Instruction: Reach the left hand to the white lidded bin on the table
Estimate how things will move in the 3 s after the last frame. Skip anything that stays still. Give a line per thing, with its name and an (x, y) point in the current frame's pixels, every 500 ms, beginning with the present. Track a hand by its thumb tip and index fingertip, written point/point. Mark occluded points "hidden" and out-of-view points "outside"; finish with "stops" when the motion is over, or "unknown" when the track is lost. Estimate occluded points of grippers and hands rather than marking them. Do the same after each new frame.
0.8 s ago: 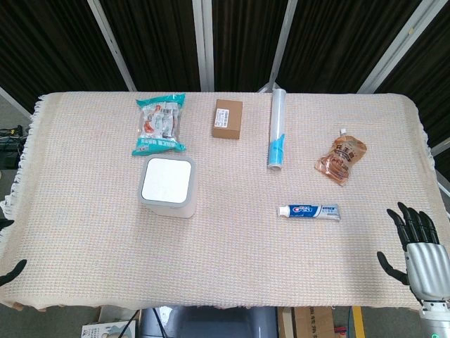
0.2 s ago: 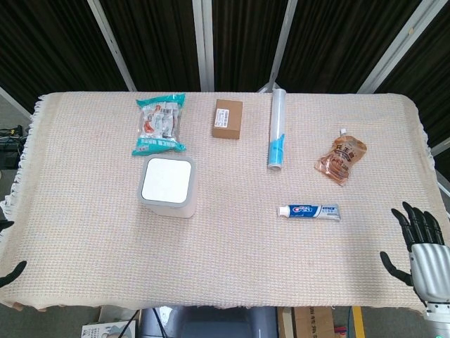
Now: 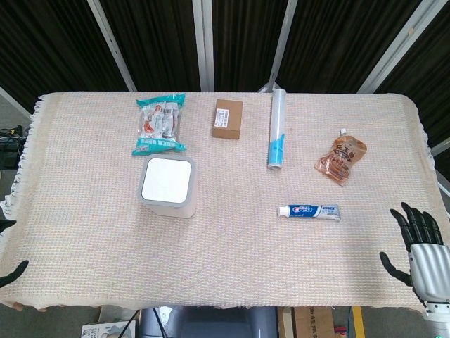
left hand: (27, 262)/(15, 222) (42, 243)/(37, 205) (88, 221)/(94, 194) (128, 205)/(142, 186) (141, 209)/(155, 192) (143, 211)/(156, 194) (142, 215)/(155, 196)

